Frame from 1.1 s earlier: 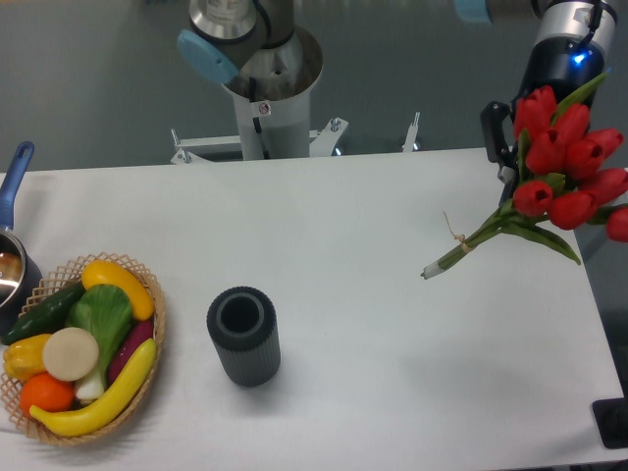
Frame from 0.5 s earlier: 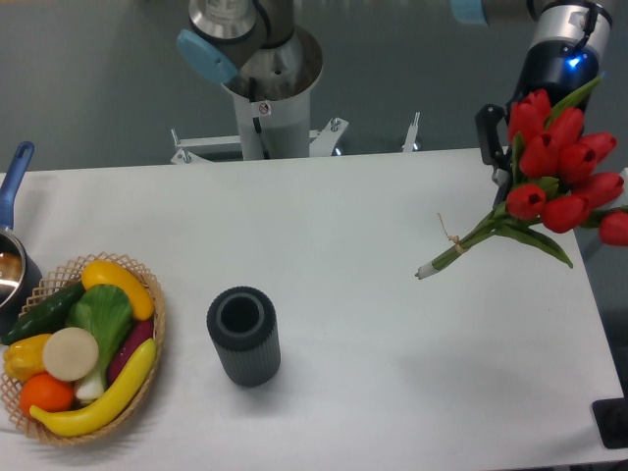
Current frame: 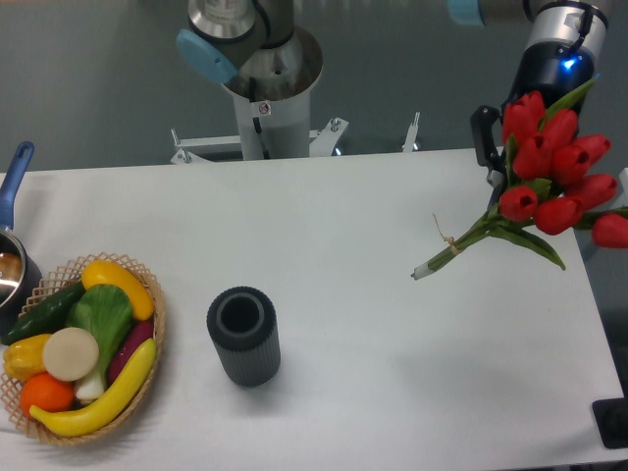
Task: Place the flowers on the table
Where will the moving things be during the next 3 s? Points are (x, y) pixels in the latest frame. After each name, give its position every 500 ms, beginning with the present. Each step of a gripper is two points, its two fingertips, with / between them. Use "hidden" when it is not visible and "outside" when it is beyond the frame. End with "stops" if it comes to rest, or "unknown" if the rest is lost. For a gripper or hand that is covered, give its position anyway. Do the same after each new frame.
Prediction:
bouquet of red tulips: (541, 184) (539, 191) (510, 242) (451, 309) (416, 350) (402, 365) (391, 372)
gripper: (519, 216)/(492, 206) (522, 223)/(495, 216) (505, 249)/(479, 246) (464, 291)/(441, 287) (433, 332)/(415, 326) (437, 349)/(390, 331) (483, 321)/(423, 308)

